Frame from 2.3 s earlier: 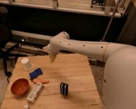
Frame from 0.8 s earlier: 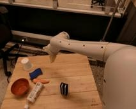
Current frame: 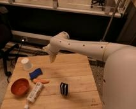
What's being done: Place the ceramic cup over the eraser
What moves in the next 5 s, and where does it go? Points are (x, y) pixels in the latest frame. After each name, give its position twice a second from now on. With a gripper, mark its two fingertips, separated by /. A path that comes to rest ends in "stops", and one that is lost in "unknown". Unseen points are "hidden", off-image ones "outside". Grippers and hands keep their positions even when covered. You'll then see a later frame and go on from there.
robot's right gripper: (43, 49)/(51, 62) (43, 49)/(51, 61) (43, 49)/(51, 61) (43, 49)/(51, 61) (43, 49)/(51, 61) (43, 49)/(51, 61) (39, 47)/(51, 59) (28, 46)/(45, 56) (25, 44)/(43, 52) stops

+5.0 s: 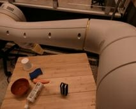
robot's right gripper: (24, 44)/(42, 52) (24, 44)/(42, 52) (24, 44)/(42, 52) (24, 44)/(42, 52) (25, 42)/(41, 53) (24, 43)/(40, 54) (25, 40)/(41, 51) (37, 36)/(48, 50) (37, 35)/(44, 52) (37, 38)/(37, 56) (38, 44)/(37, 61)

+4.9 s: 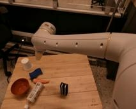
robot's right gripper: (38, 43)/(37, 60) (36, 42)/(37, 57) (35, 39)/(36, 54) (36, 39)/(36, 54) (35, 40)/(28, 52) (32, 46)/(19, 53) (31, 51)/(19, 58) (28, 49)/(17, 56) (24, 50)/(12, 57) (23, 54)/(11, 62) (23, 58)/(11, 66)

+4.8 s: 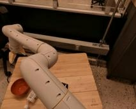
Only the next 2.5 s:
robot's right gripper: (22, 56)/(10, 64) (23, 59)/(12, 67) (27, 57)/(16, 66) (29, 57)/(18, 66) (28, 56)/(18, 65) (26, 56)/(16, 65)

